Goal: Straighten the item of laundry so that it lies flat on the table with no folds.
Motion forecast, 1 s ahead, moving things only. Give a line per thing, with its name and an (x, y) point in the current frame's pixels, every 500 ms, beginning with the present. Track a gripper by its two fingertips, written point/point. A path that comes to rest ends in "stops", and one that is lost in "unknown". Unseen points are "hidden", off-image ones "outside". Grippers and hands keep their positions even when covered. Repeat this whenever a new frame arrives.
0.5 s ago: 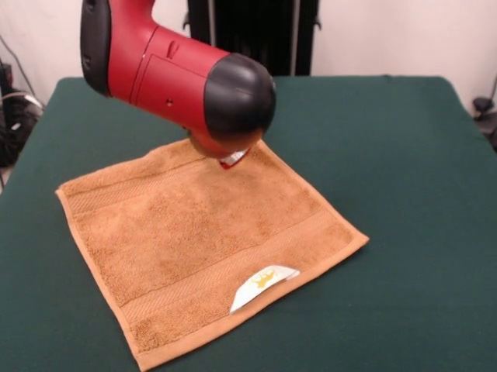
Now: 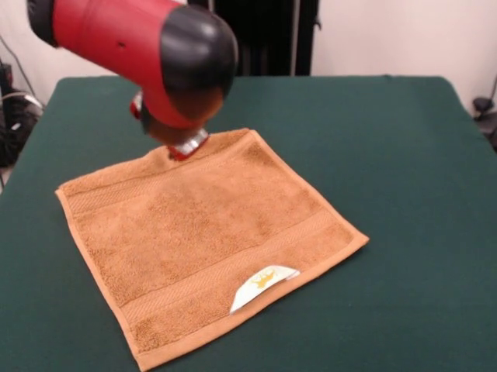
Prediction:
gripper: (169, 157)/(151, 137) (148, 118)/(128, 95) (156, 85)/(134, 61)

